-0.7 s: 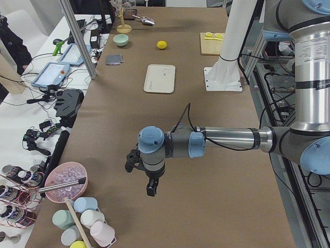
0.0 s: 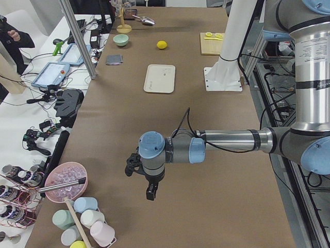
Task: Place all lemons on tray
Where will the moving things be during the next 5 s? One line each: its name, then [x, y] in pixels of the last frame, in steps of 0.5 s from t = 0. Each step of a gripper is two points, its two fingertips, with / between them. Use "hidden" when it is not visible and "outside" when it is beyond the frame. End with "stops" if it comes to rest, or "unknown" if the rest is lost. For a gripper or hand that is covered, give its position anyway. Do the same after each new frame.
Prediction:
yellow lemon: [162, 45] [162, 45] [162, 45] [162, 45] [162, 45] [162, 45] [162, 45] [162, 45] [161, 45] [159, 45] [158, 50]
green lime: hidden hidden hidden hidden [148, 153] [148, 153] [148, 153] [148, 153] [149, 147] [149, 139] [150, 119]
left gripper: [150, 200]/[151, 196] [146, 193]/[148, 189] [142, 184]/[144, 181] [138, 174]/[141, 172] [134, 165]/[138, 163] [134, 161]/[138, 159] [137, 161]/[141, 157] [140, 160]/[144, 156] [143, 154]/[146, 148] [147, 145]/[149, 139] [149, 125]/[150, 119]
right gripper: outside [157, 13]/[157, 11] [157, 19]/[157, 18] [156, 30]/[157, 28] [156, 40]/[157, 38] [157, 44]/[158, 42] [159, 45]/[160, 42] [161, 46]/[161, 43] [161, 47]/[161, 43] [160, 47]/[160, 43] [159, 53]/[159, 49]

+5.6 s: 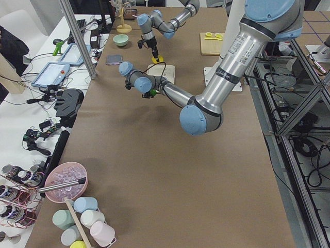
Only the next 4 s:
yellow lemon: [157, 59] [159, 64] [159, 66] stops
green lime: [152, 92] hidden hidden hidden hidden hidden hidden [158, 83] [158, 83]
left gripper: [150, 97]/[152, 93] [154, 88]/[156, 84] [154, 85]/[155, 81] [146, 90]/[147, 88] [139, 101]/[141, 99] [141, 130]/[142, 128] [142, 160]/[143, 157] [144, 179]/[144, 175] [145, 186]/[146, 182]
right gripper: [158, 61]/[158, 58] [158, 65]/[158, 62] [157, 65]/[157, 61] [152, 57]/[153, 54] [150, 48]/[151, 45] [154, 35]/[155, 33] [159, 22]/[159, 20] [161, 15]/[161, 13] outside

